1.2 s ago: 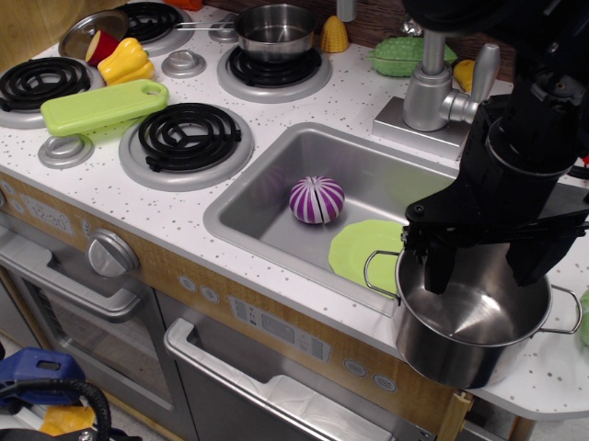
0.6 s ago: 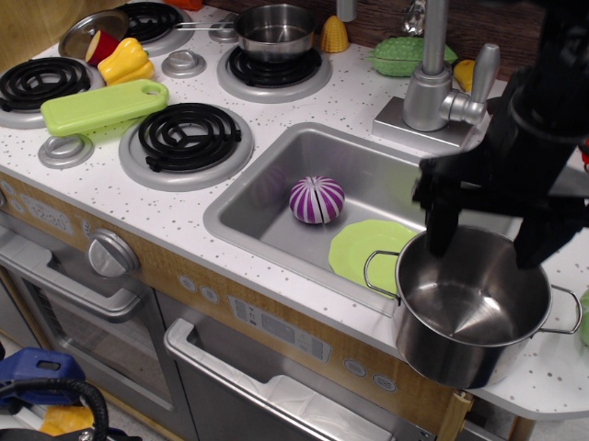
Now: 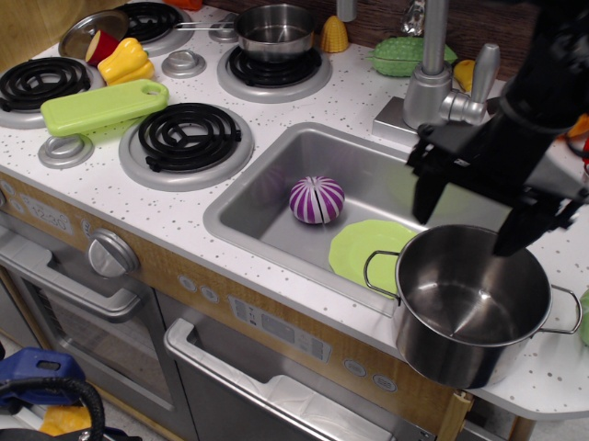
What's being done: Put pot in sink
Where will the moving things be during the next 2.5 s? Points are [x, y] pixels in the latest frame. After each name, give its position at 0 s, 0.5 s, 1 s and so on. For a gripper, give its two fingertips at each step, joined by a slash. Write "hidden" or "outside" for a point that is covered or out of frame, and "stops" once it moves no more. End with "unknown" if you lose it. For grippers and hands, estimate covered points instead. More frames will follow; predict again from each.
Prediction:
two-handled steel pot: [470, 306] [469, 304] [465, 296] [452, 261] [411, 205] [371, 226]
black robot gripper: [421, 222]/[501, 255] [386, 243]/[452, 273] [384, 262]/[418, 277] [378, 231]/[396, 241] [347, 174]/[362, 185] [321, 197]/[335, 206]

